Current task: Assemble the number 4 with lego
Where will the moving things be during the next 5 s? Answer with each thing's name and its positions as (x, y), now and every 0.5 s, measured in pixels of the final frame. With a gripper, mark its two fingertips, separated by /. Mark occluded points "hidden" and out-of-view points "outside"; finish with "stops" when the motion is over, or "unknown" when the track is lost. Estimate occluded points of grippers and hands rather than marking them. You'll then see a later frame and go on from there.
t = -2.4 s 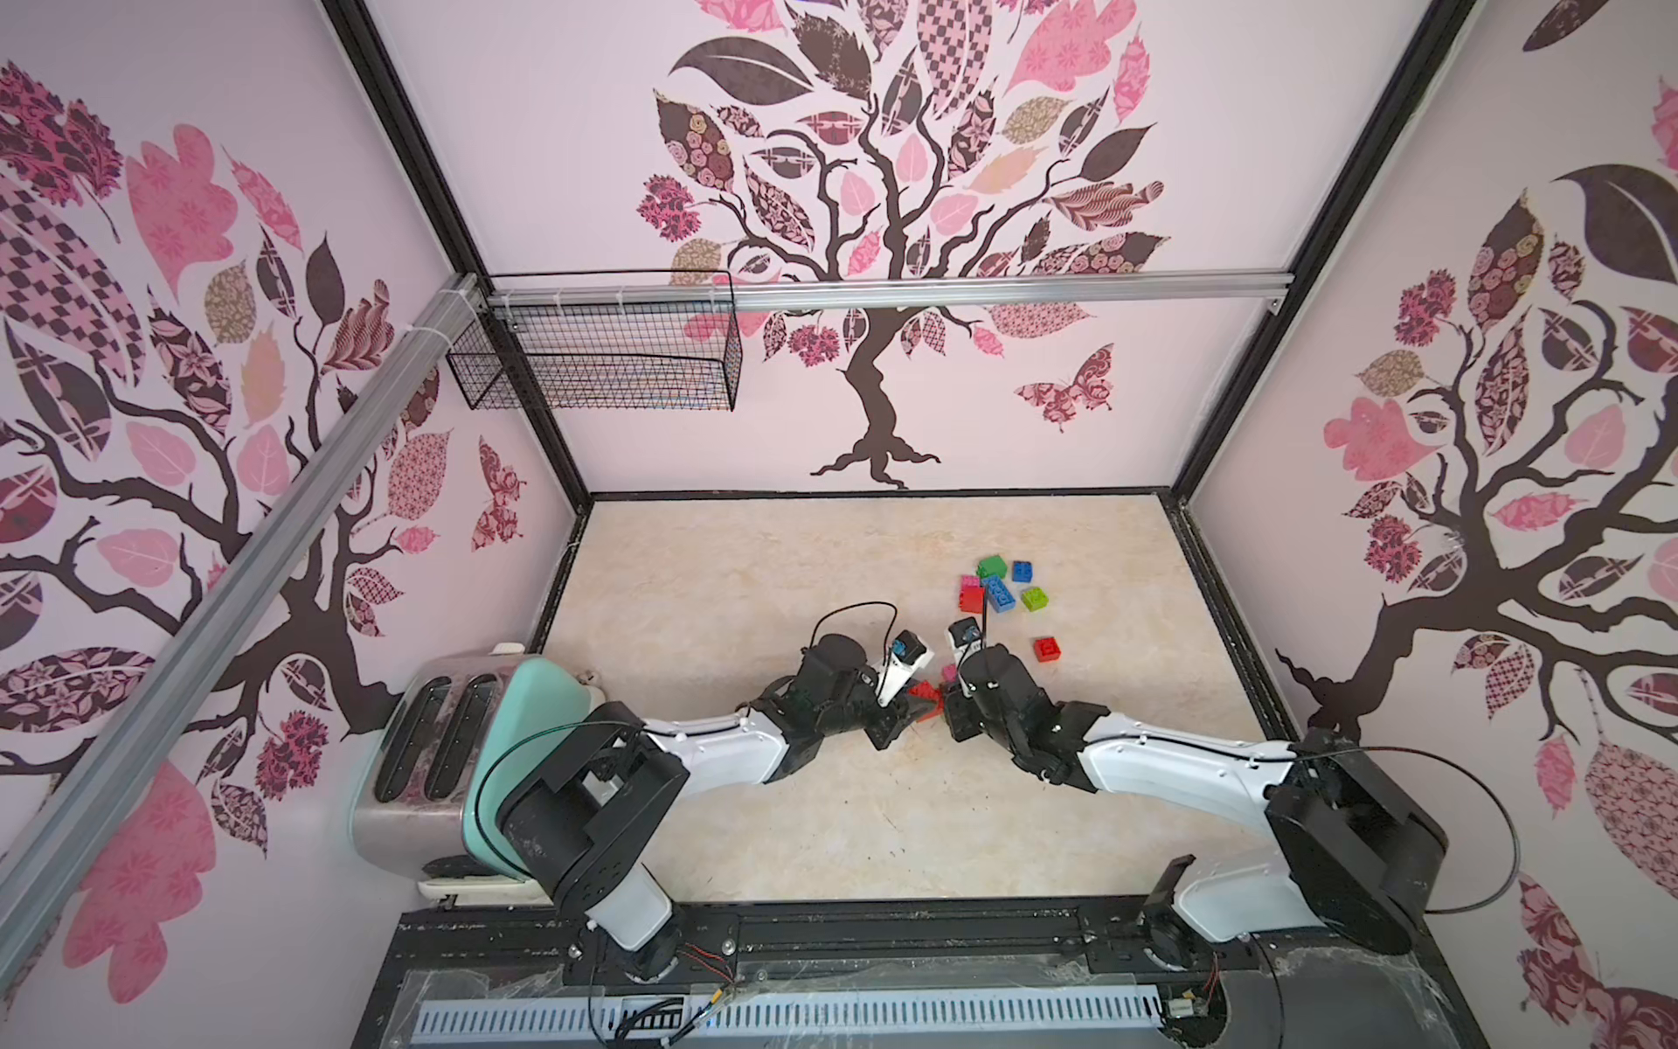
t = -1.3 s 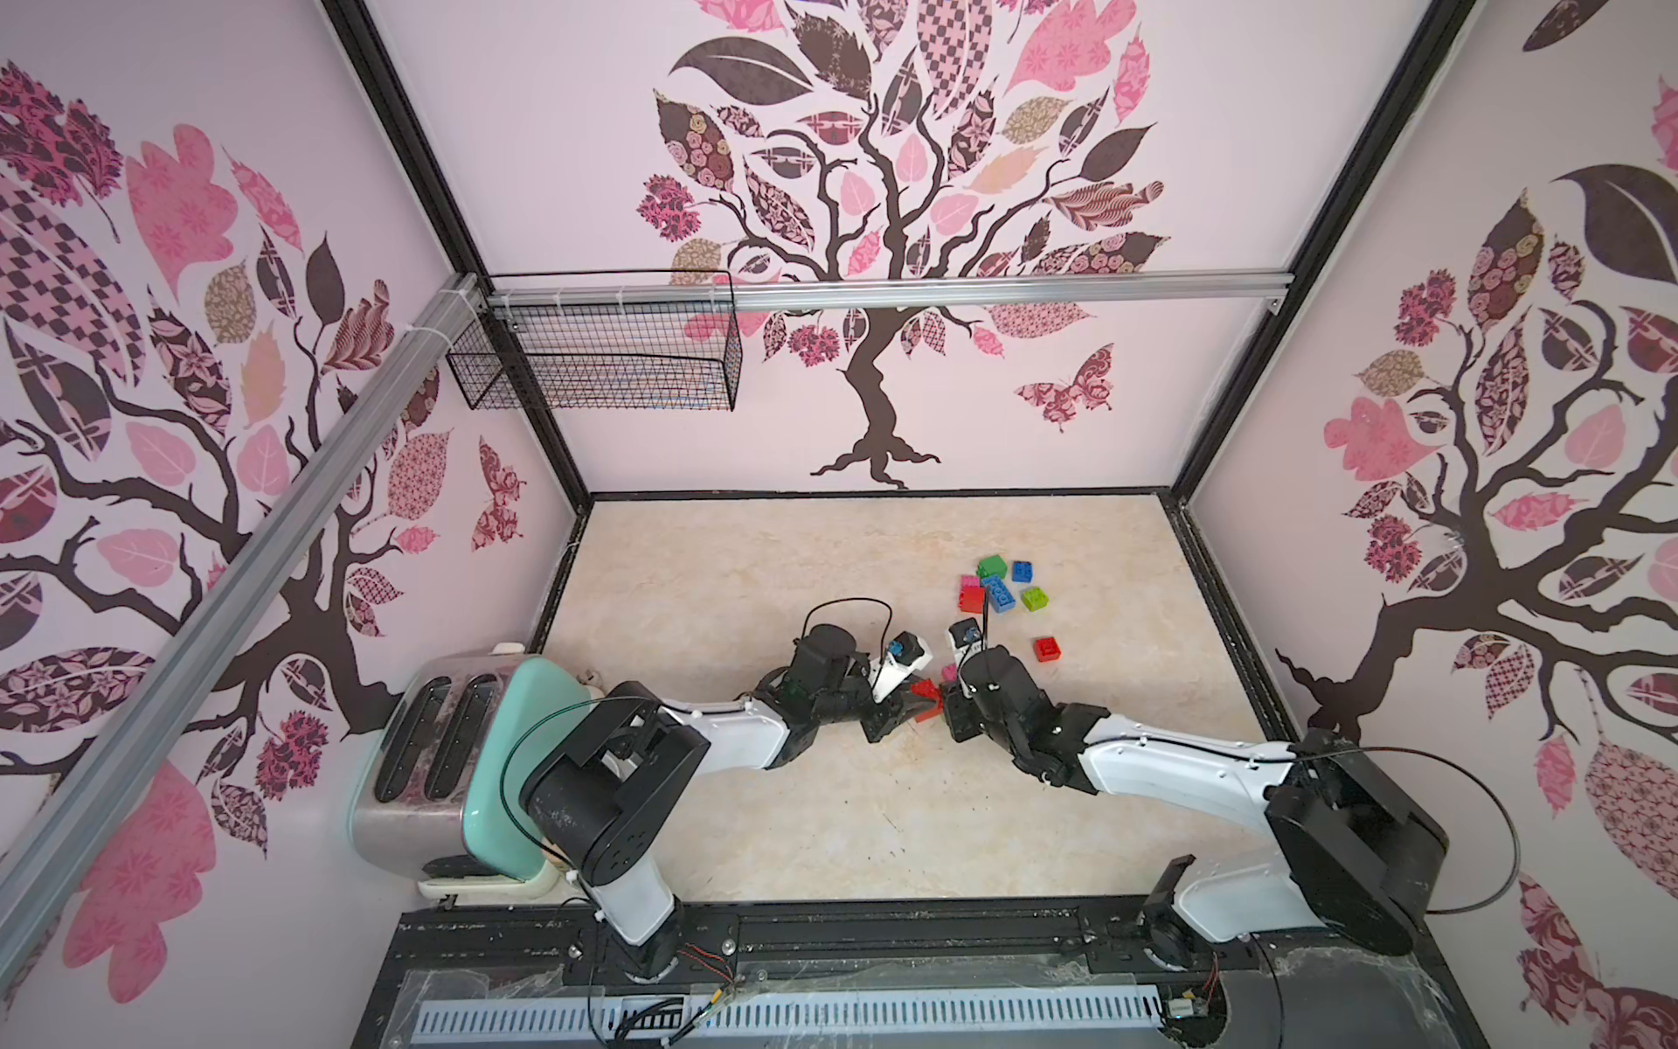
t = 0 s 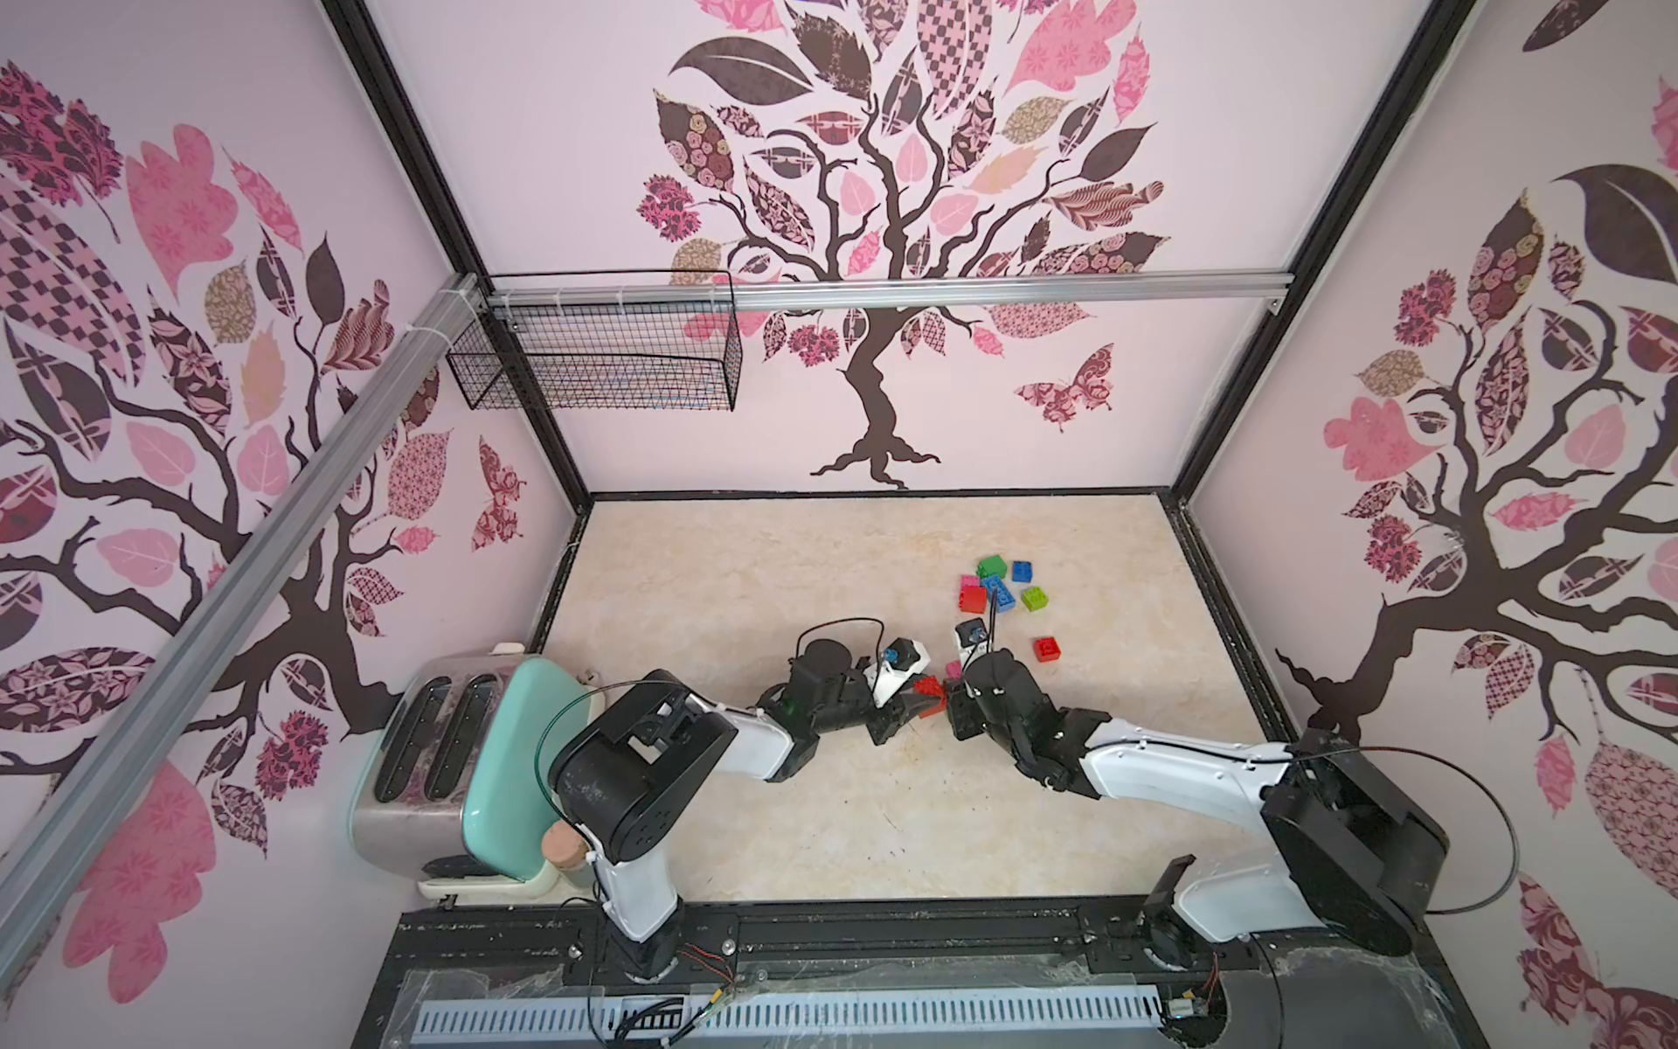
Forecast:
multicolored lego assembly: (944, 690) (944, 690) (946, 690) (946, 690) (944, 689) (946, 685) (938, 675) (921, 649) (882, 625) (843, 613) (848, 622)
robot's left gripper: (925, 682)/(934, 699) (923, 679)/(937, 702) (913, 705)/(930, 736) (913, 686)/(933, 717) (923, 691)/(933, 709) (923, 691)/(933, 707) (913, 680)/(925, 695) (896, 657)/(910, 670) (838, 636)/(855, 640) (821, 630)/(833, 623) (830, 638)/(838, 626)
robot's right gripper: (944, 689)/(965, 682) (945, 689)/(965, 682) (945, 688)/(966, 681) (946, 688)/(967, 681) (945, 688)/(966, 682) (946, 694)/(972, 686) (956, 729)/(1014, 708) (996, 670)/(1062, 672) (993, 642)/(1053, 653) (976, 626)/(1034, 639) (984, 629)/(1042, 646)

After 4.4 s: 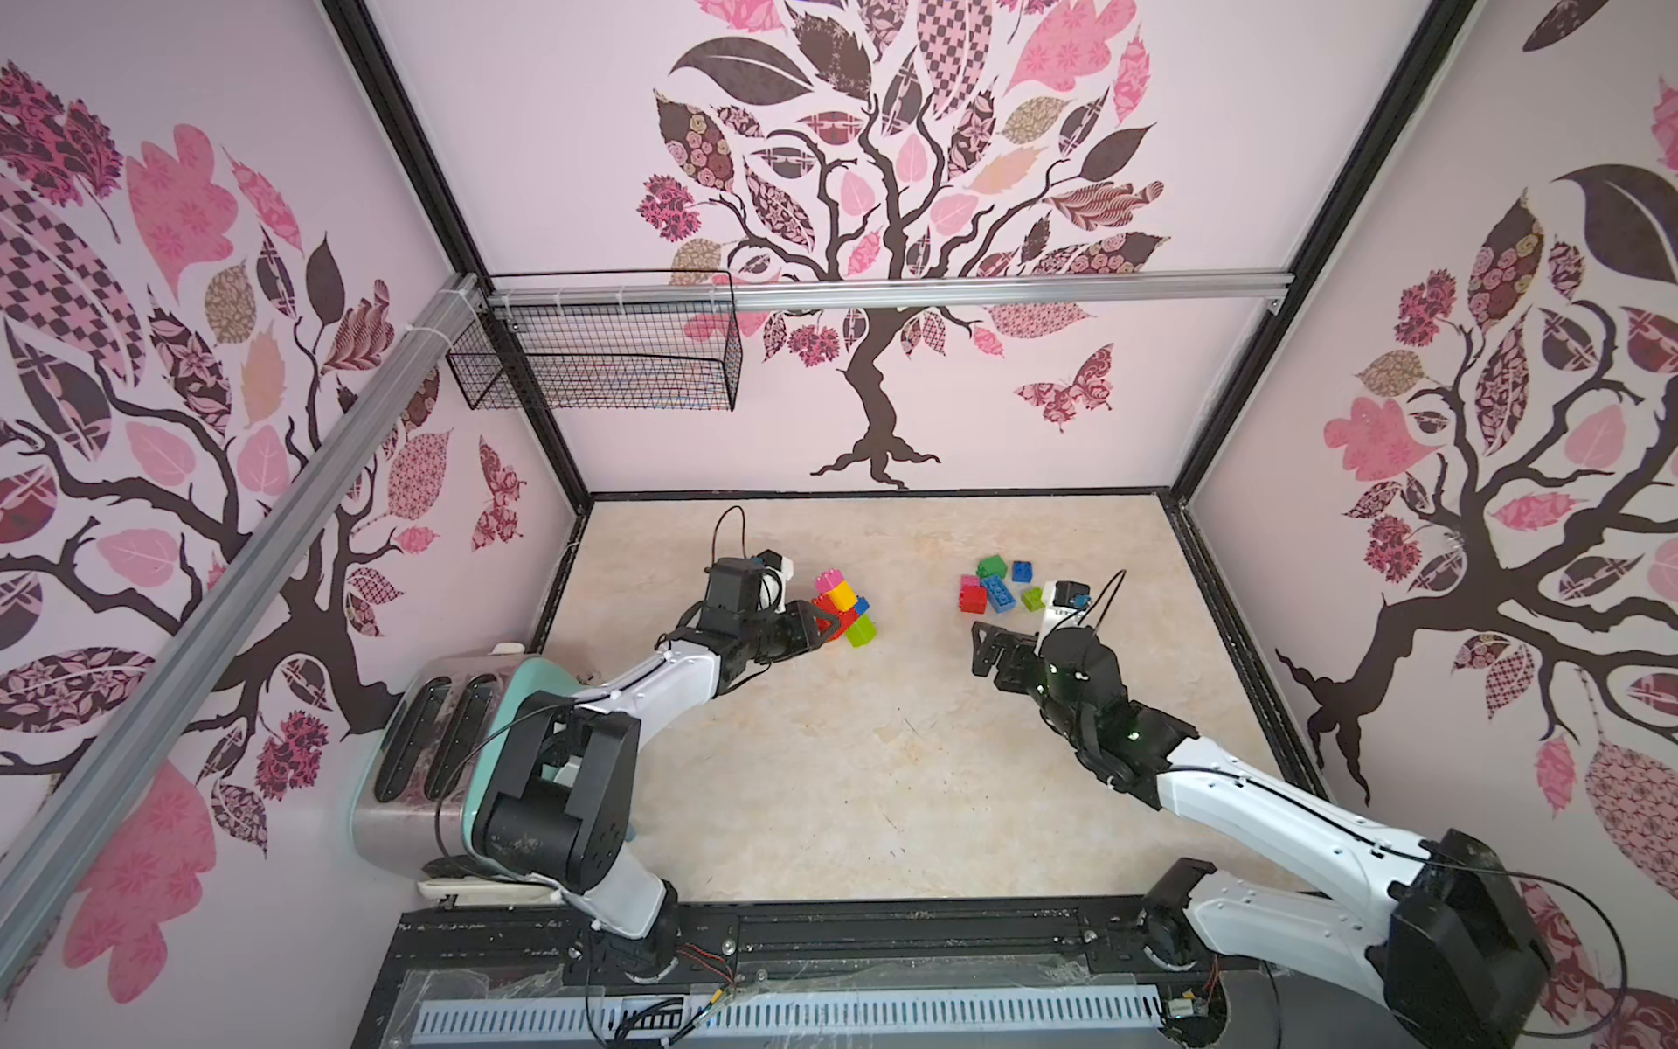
robot's left gripper: (823, 628)/(836, 623) (830, 638)/(839, 627) (827, 638)/(834, 625) (820, 625)/(825, 612) (816, 632)/(826, 609) (812, 614)/(825, 589) (805, 600)/(823, 577) (806, 592)/(826, 571) (769, 596)/(816, 571) (725, 605)/(790, 587) (680, 629)/(748, 606)
robot's right gripper: (975, 624)/(1034, 636) (984, 628)/(1042, 645) (981, 630)/(1039, 646) (980, 631)/(1039, 646) (980, 633)/(1039, 647) (980, 635)/(1040, 649) (983, 647)/(1044, 656) (986, 632)/(1046, 649) (986, 632)/(1047, 641) (1023, 582)/(1069, 599) (1030, 544)/(1047, 552)

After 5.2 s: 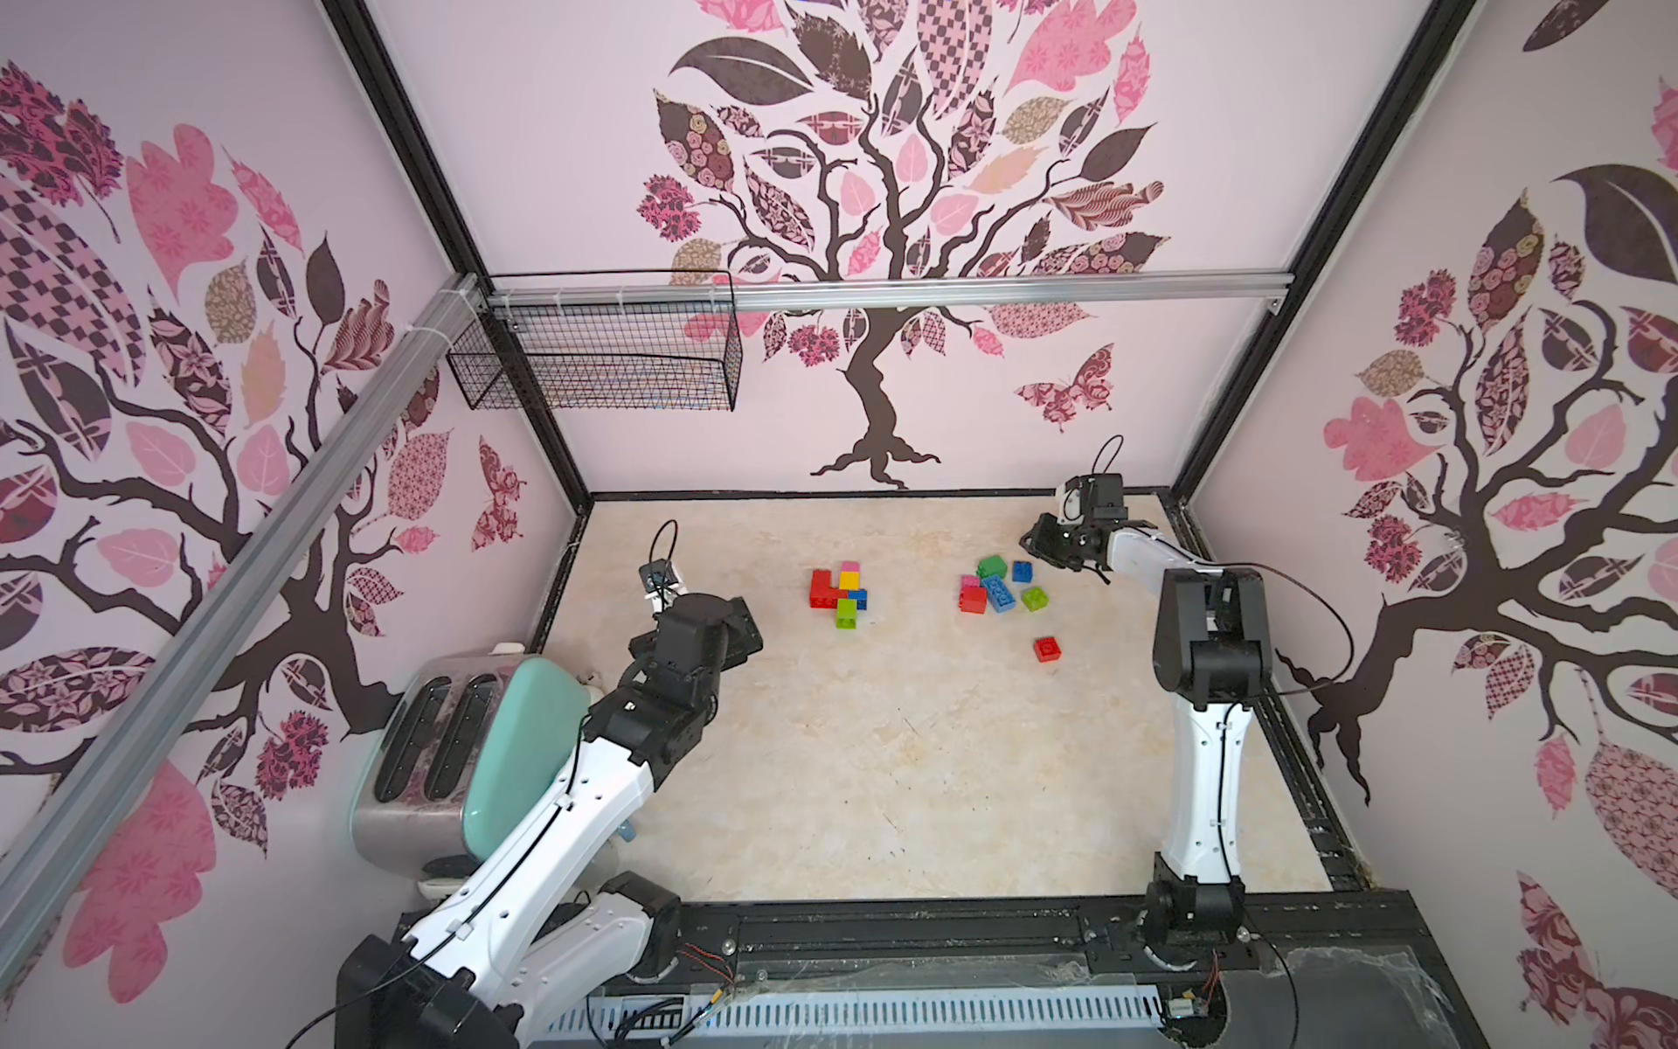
pink lego brick: (968, 582) (940, 597) (915, 611) stops
red lego brick: (973, 598) (954, 615) (931, 629) stops
dark green lego brick: (991, 566) (965, 585) (941, 606) stops
long blue lego brick: (996, 593) (980, 616) (957, 648) (951, 666) stops
small blue lego brick: (1023, 572) (1002, 602) (981, 645) (977, 668) stops
lime green lego brick: (1033, 598) (1026, 620) (1015, 653) (1016, 679) (1016, 692) (1015, 697) hidden hidden hidden hidden hidden
robot's left gripper: (669, 628)/(737, 604) (667, 641)/(734, 615) (700, 645)/(765, 627) (720, 652)/(784, 639) stops
robot's right gripper: (1021, 539)/(1031, 544) (987, 552)/(995, 559) (951, 618)/(958, 623) (972, 646)/(990, 654) (1005, 662)/(1038, 669) (1000, 686)/(1035, 698) (985, 697)/(1024, 706) (993, 698)/(1024, 702) (990, 692)/(1026, 696) (987, 689)/(1018, 694) (992, 684)/(1013, 685)

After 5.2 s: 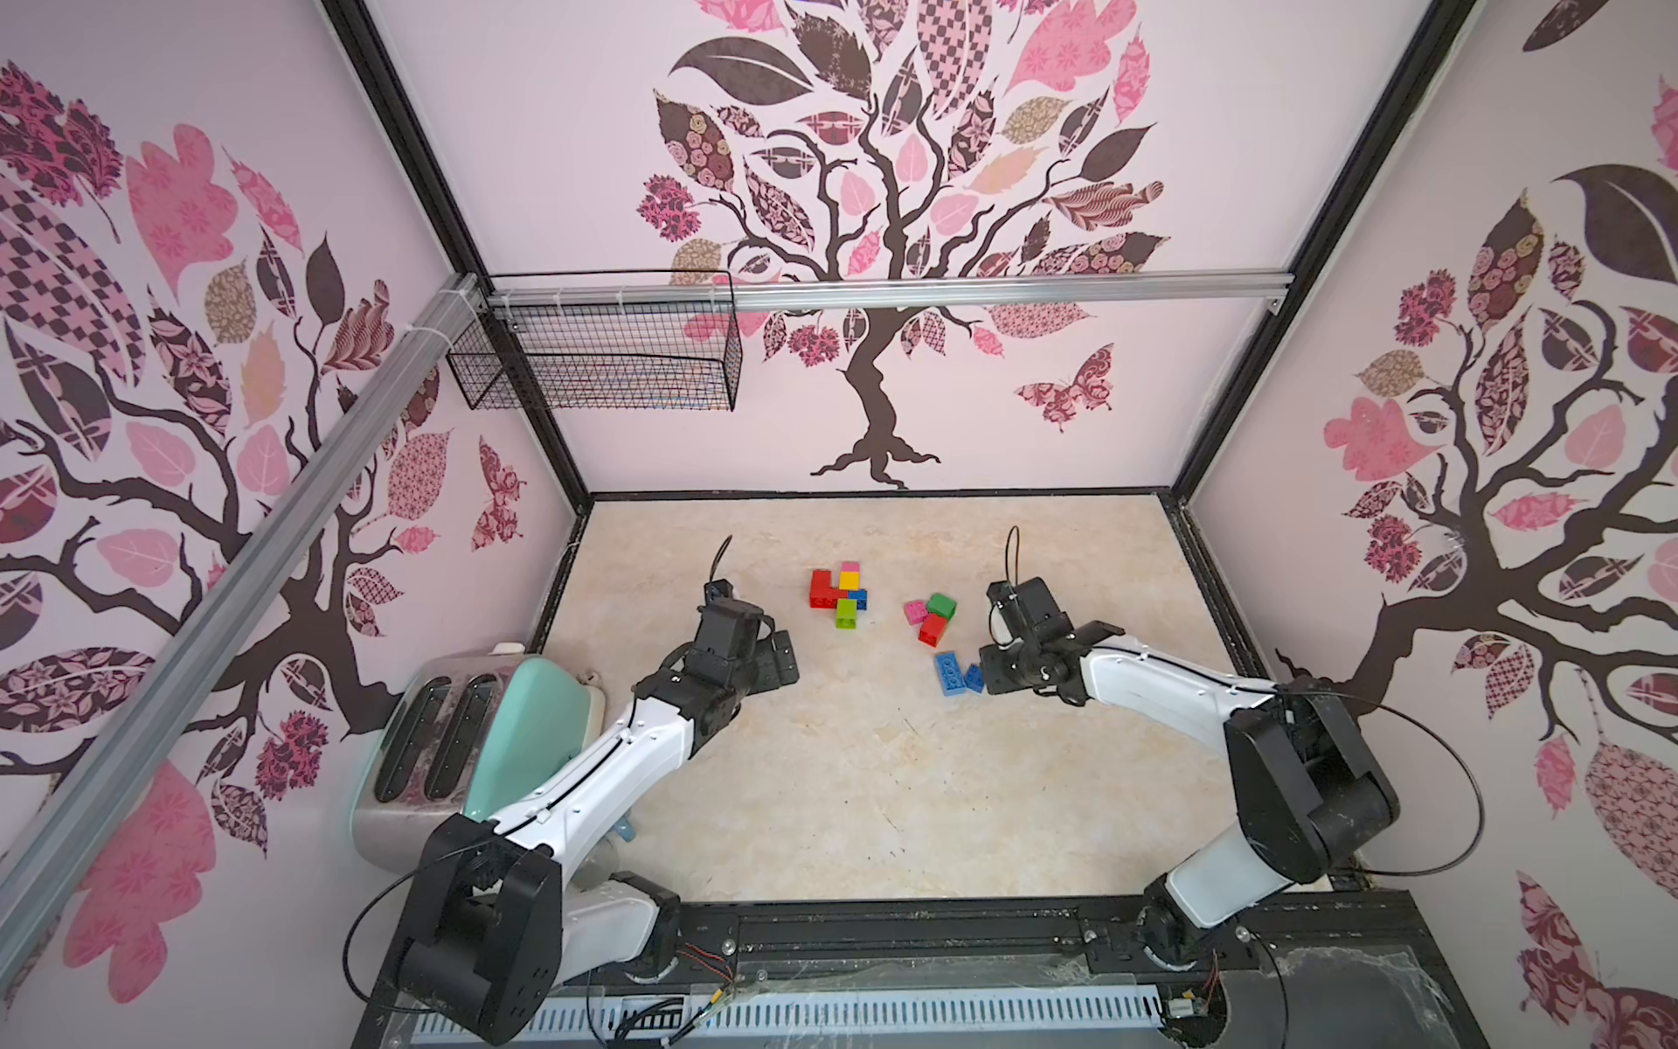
small blue lego brick: (975, 677) (975, 677) (975, 679) (974, 679) (973, 679) (967, 688) (953, 710) hidden (952, 737) stops
robot's right gripper: (982, 670)/(1002, 665) (980, 657)/(992, 643) (975, 672)/(982, 657) (971, 677)/(977, 661) (970, 685)/(977, 669) (969, 681)/(978, 665) (960, 684)/(981, 684) (941, 722)/(963, 721) (1003, 638)/(1054, 647) (1020, 640)/(1065, 641) (1031, 657)/(1060, 655)

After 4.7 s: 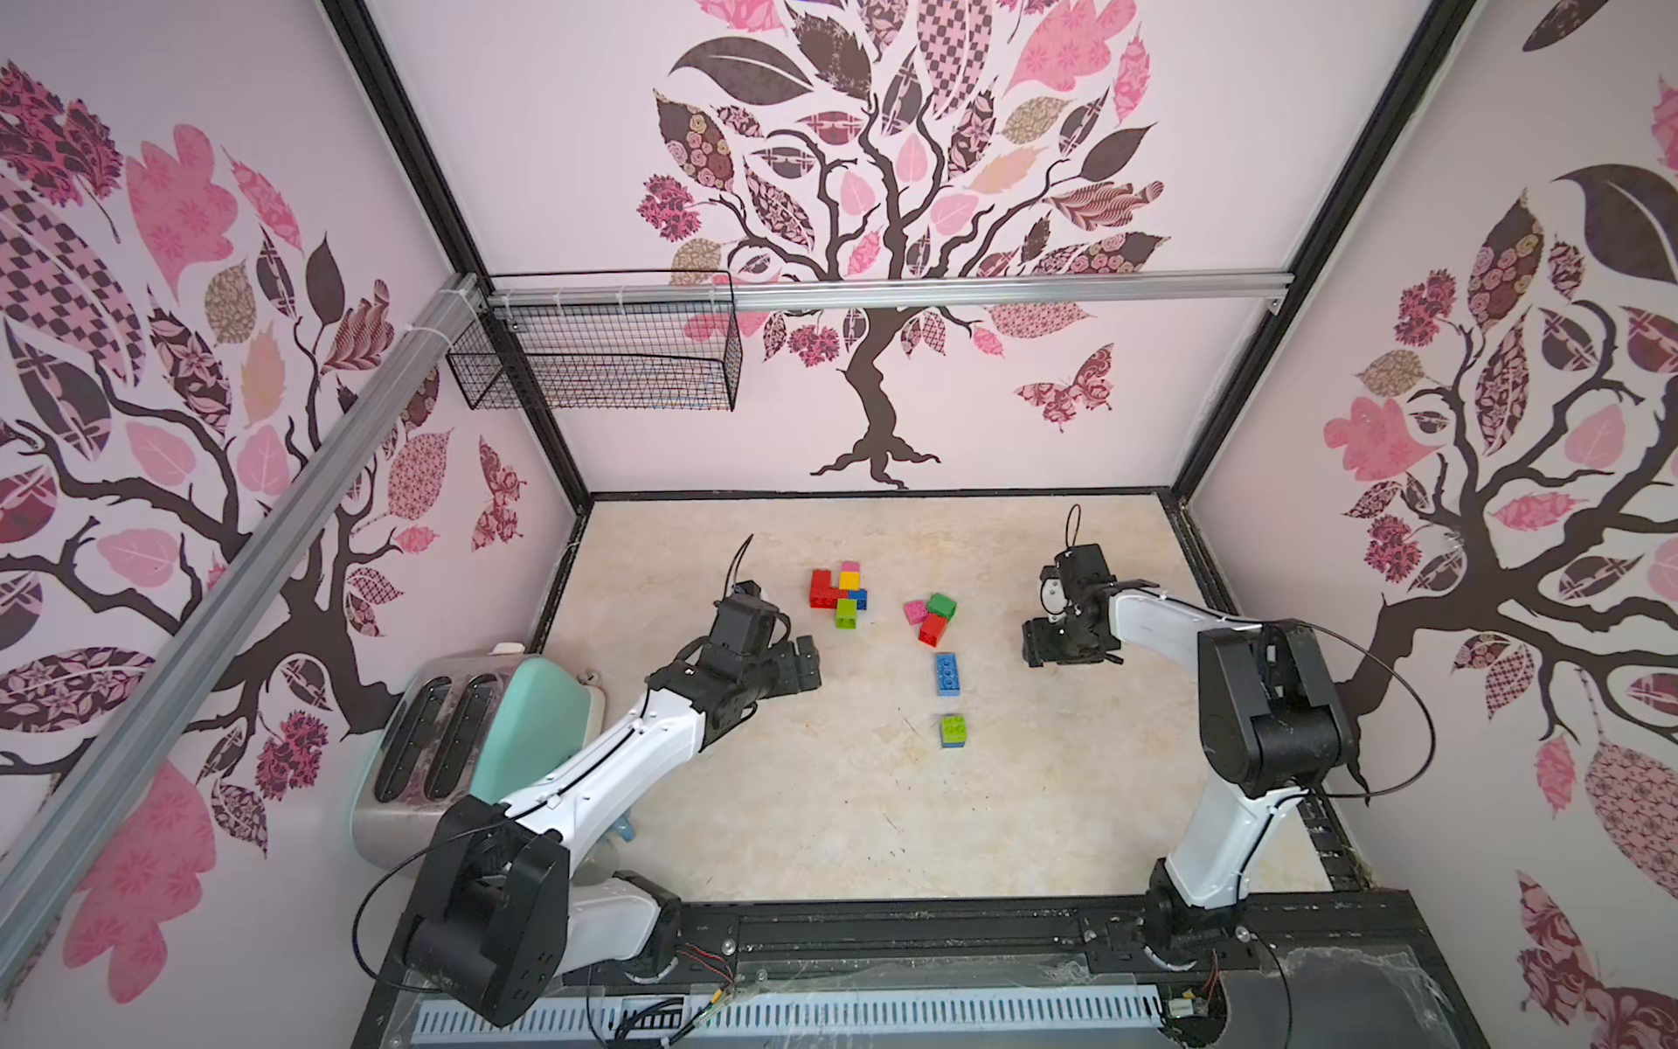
small red lego brick: (1046, 648) hidden hidden (1012, 619) (941, 650) (920, 658) (912, 658) (868, 656) hidden hidden hidden
robot's left gripper: (756, 666)/(816, 656) (757, 667)/(818, 658) (757, 668)/(819, 659) (799, 647)/(857, 640) (872, 645)/(916, 638) (904, 654)/(930, 649) (912, 659)/(921, 658) (859, 647)/(872, 647) (839, 681)/(850, 686) (828, 708)/(839, 716) (842, 719)/(862, 735)
robot's right gripper: (1023, 655)/(1062, 653) (1034, 656)/(1060, 653) (1027, 647)/(1046, 643) (995, 621)/(1014, 615) (927, 660)/(941, 645) (907, 669)/(919, 652) (903, 668)/(914, 651) (938, 684)/(988, 648) (982, 647)/(1041, 647) (992, 648)/(1052, 651) (1005, 647)/(1069, 654)

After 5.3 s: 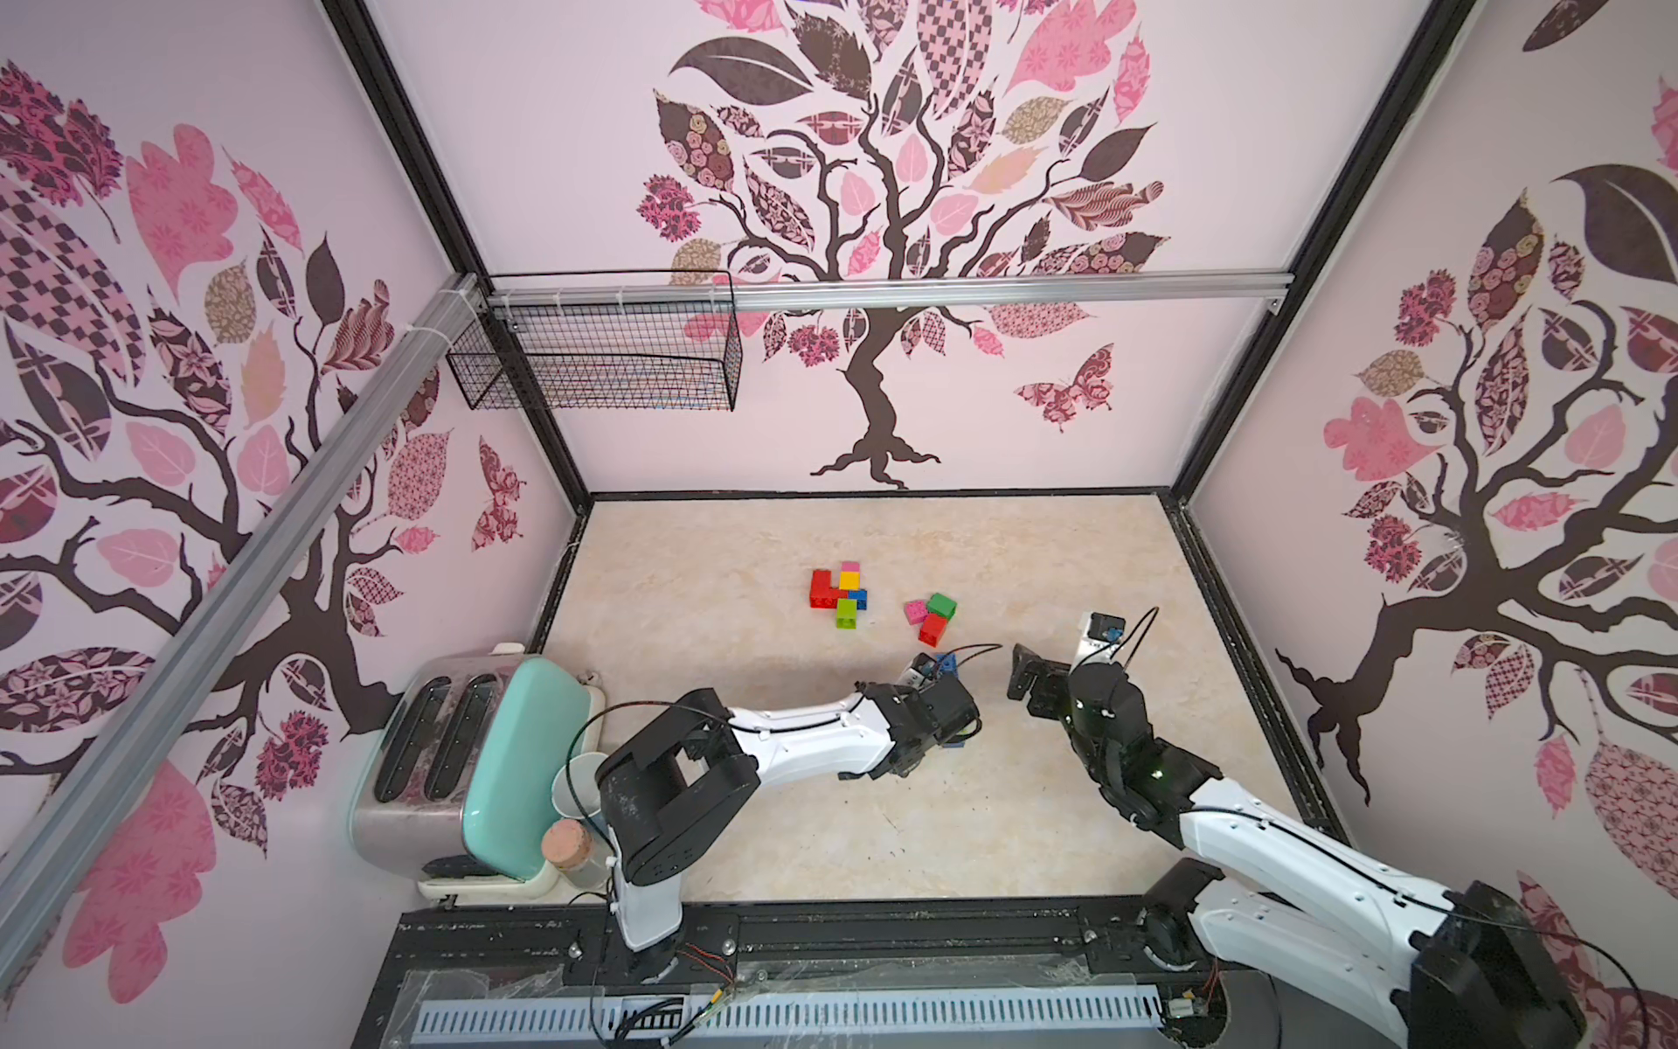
robot's left gripper: (863, 717)/(887, 734) (855, 694)/(906, 716) (766, 700)/(834, 695) (745, 706)/(811, 689) (733, 714)/(797, 691) (760, 714)/(826, 704) (862, 704)/(923, 717) (875, 722)/(934, 737) stops
robot's right gripper: (1016, 647)/(1080, 659) (966, 657)/(1026, 649) (863, 742)/(909, 702) (849, 751)/(880, 718) (858, 744)/(874, 727) (889, 715)/(906, 703) (954, 700)/(975, 700) (956, 714)/(976, 714) stops

